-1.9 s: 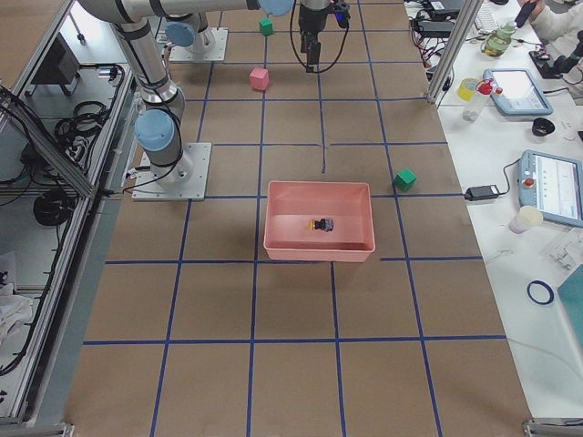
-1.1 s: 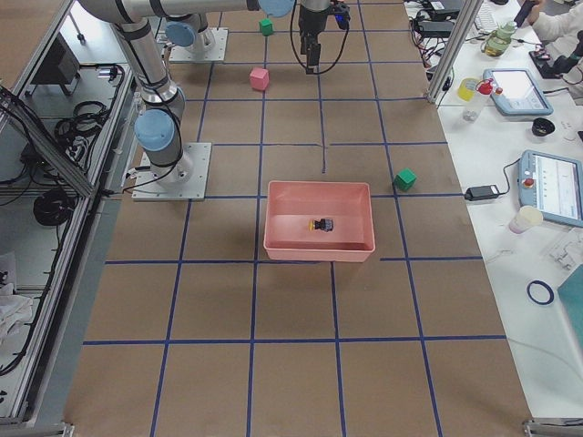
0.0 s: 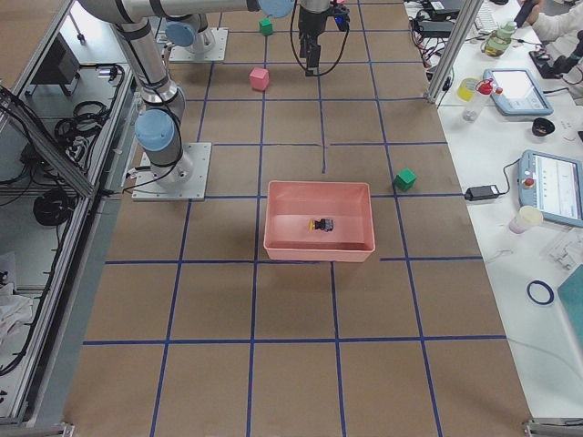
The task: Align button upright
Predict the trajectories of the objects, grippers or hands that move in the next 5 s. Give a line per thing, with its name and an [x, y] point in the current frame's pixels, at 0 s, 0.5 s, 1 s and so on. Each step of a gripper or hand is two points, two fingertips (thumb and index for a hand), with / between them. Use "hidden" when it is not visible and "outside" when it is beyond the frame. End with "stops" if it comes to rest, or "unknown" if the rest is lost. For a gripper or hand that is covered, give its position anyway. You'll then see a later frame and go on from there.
black push button with yellow cap: [322, 225] [322, 225] [322, 225] [322, 225] [322, 225] [322, 225] [322, 225] [322, 225] [322, 225] [322, 224] [327, 210]
person's hand: [529, 13]/[525, 7] [529, 13]/[524, 7] [528, 13]/[524, 7] [528, 12]/[523, 7] [528, 12]/[522, 7] [526, 12]/[521, 8] [524, 12]/[518, 9] [523, 12]/[516, 9] stops
robot's right gripper: [303, 59]/[309, 76] [303, 59]/[309, 76] [309, 64]/[315, 81] [322, 104]/[327, 122] [332, 151]/[336, 172] [321, 191]/[325, 214] [321, 209]/[325, 231] [317, 216]/[321, 238] [313, 219]/[316, 240] [313, 226]/[314, 236] [315, 215]/[316, 224]

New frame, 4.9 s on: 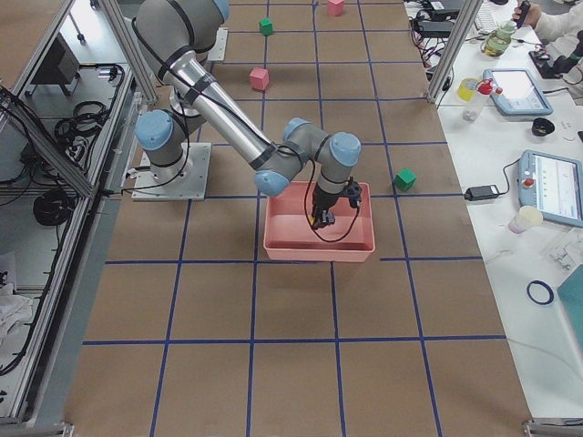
black push button with yellow cap: [322, 219] [339, 183] [347, 149] [350, 118] [353, 90] [349, 90] [345, 89] stops
robot's right gripper: [314, 219]/[315, 229] [326, 189]/[327, 198] [343, 140]/[344, 148] [348, 103]/[348, 110] [347, 91]/[345, 97] [342, 89]/[340, 96] [339, 89]/[338, 96] [338, 86]/[337, 95] [336, 71]/[336, 86] [329, 82]/[331, 98] [331, 94]/[335, 112]

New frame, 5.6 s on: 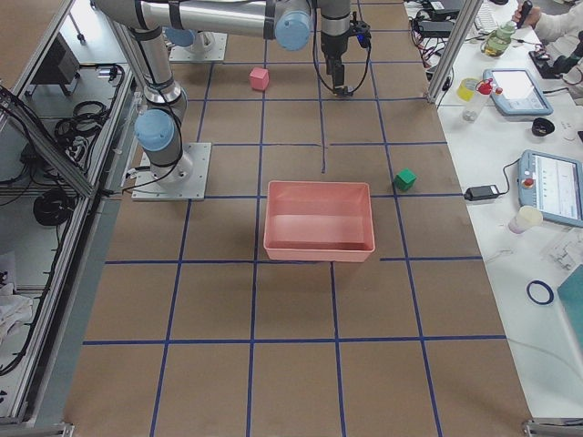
black push button with yellow cap: [344, 91] [344, 91] [344, 91] [344, 91] [344, 91] [344, 91] [345, 90] [346, 88] [353, 76] [342, 75] [331, 76]
robot's left gripper: outside [320, 4]/[322, 16] [326, 34]/[326, 46] [329, 58]/[329, 71] [331, 75]/[332, 89] [334, 82]/[335, 95] [337, 88]/[338, 96] [340, 86]/[339, 92] [345, 73]/[345, 80] [334, 66]/[336, 71] [323, 76]/[330, 78]
robot's right gripper: [331, 75]/[336, 93] [328, 68]/[332, 83] [328, 66]/[332, 81] [323, 64]/[327, 79] [309, 64]/[313, 81] stops

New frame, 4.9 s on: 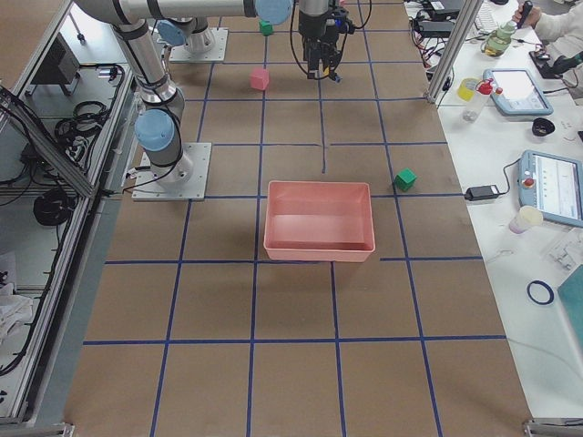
black push button with yellow cap: [332, 75] [326, 81] [319, 88] [318, 91] stops
robot's left gripper: [326, 72]/[331, 75] [319, 80]/[327, 82] [315, 85]/[323, 87] [314, 86]/[322, 89] [318, 70]/[336, 75] [328, 40]/[340, 46] [324, 6]/[327, 16] outside outside outside outside

